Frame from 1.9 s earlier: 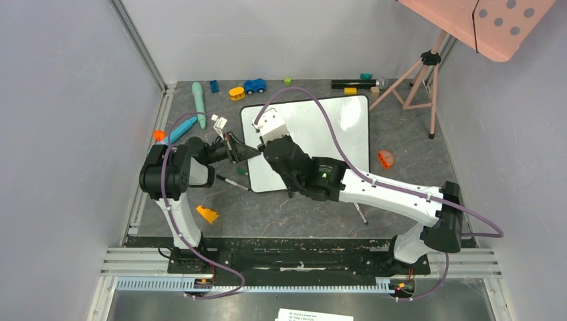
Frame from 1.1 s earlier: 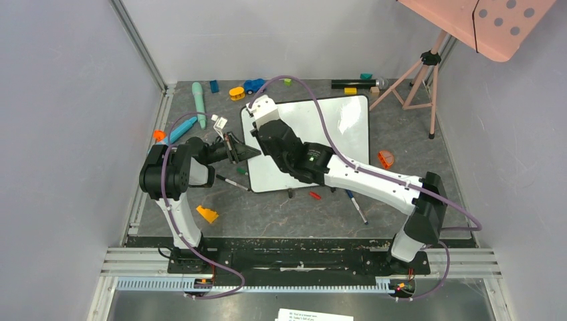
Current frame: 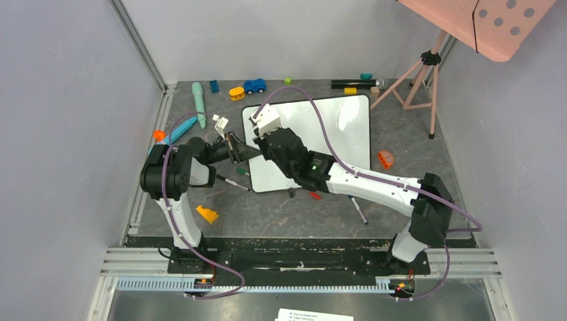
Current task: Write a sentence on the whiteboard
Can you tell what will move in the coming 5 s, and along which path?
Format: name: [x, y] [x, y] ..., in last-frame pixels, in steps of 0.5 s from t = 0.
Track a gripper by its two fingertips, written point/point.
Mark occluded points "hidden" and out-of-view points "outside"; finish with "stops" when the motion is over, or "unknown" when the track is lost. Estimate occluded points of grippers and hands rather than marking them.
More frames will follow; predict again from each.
red whiteboard marker: [258, 143] [260, 146] [260, 142] [256, 133] [255, 129] [255, 128] [255, 128] [258, 133] [262, 137] [263, 133] [263, 127]
robot's right gripper: [261, 134]/[263, 133] [262, 136]/[264, 135] [263, 131]/[264, 130] [260, 124]/[262, 123] [261, 119]/[262, 119] [261, 120]/[262, 119] [260, 120]/[261, 119] [262, 126]/[263, 126] [264, 133]/[265, 132] [265, 127]/[266, 126] [263, 122]/[264, 121]

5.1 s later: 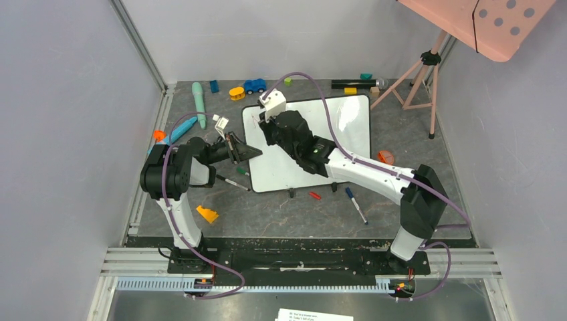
red whiteboard marker: [263, 127] [261, 128] [264, 127] [267, 126] [270, 123] [272, 120] [269, 120] [269, 120] [270, 122] [274, 128] [278, 131]
robot's right gripper: [263, 122]/[264, 121] [264, 125]/[265, 124] [264, 124]/[266, 124] [270, 122]/[272, 122] [273, 120]/[274, 119] [273, 116]/[274, 115] [270, 117]/[271, 116] [270, 117]/[272, 116] [271, 119]/[273, 118] [276, 128]/[277, 127] [276, 129]/[277, 128]

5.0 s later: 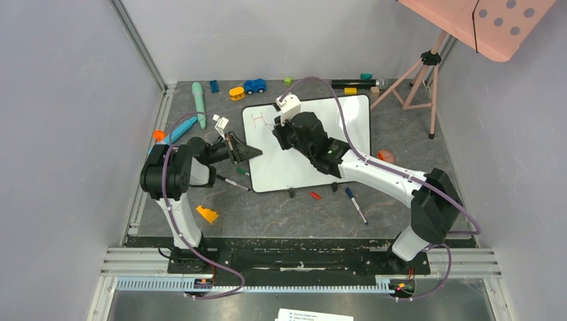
red whiteboard marker: [277, 131] [286, 130] [283, 132] [290, 132] [285, 130] [281, 127] [277, 125] stops
robot's right gripper: [276, 129]/[277, 128] [286, 126]/[287, 125] [282, 128]/[284, 127] [288, 129]/[290, 128] [284, 125]/[285, 124] [283, 124]/[284, 123] stops

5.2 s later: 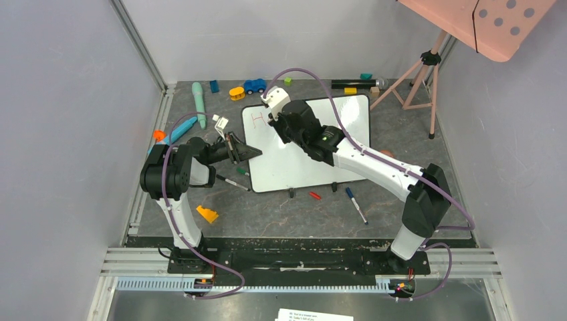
red whiteboard marker: [273, 125] [273, 125] [274, 123] [276, 126] [285, 126] [295, 127] [300, 130] [301, 131] [301, 136] [283, 158] [288, 146]
robot's right gripper: [280, 124]/[281, 123] [281, 123]/[282, 122] [282, 121]/[283, 120] [284, 127]/[285, 126] [286, 124]/[288, 123] [297, 126]/[298, 125] [299, 121]/[300, 121] [301, 124]/[302, 123] [300, 129]/[302, 128] [282, 159]/[282, 157] [287, 139]/[288, 137]

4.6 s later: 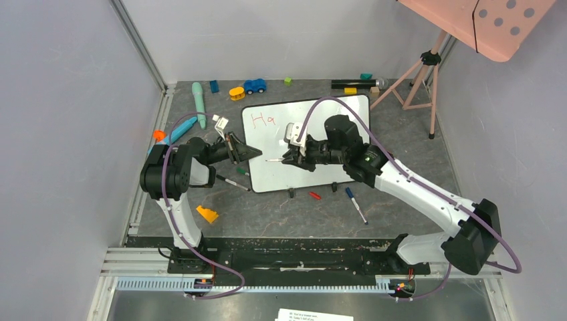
red whiteboard marker: [283, 160] [290, 140] [293, 129] [290, 126] [288, 124] [288, 125] [290, 130] [291, 130] [289, 125] [286, 123] [285, 121]
robot's right gripper: [283, 159]/[283, 157] [289, 133]/[290, 132] [292, 126]/[293, 125] [289, 122]/[290, 121] [288, 122]/[289, 121] [289, 122]/[290, 121] [292, 131]/[293, 130] [292, 135]/[293, 134] [289, 122]/[290, 121] stops

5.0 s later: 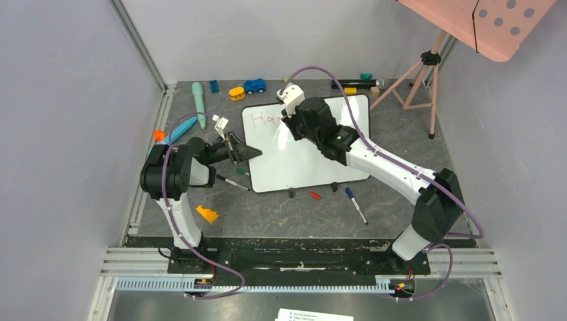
red whiteboard marker: [285, 121] [286, 121] [289, 122] [290, 125] [293, 124] [297, 122] [297, 123] [299, 130] [301, 138] [301, 129] [299, 124]
robot's right gripper: [289, 121]/[290, 120] [290, 119]/[291, 119] [294, 120]/[296, 119] [293, 124]/[294, 124] [290, 126]/[291, 125] [296, 118]/[297, 117] [296, 120]/[297, 119] [297, 125]/[298, 124] [300, 136]/[301, 135] [299, 127]/[301, 126] [298, 121]/[299, 121]

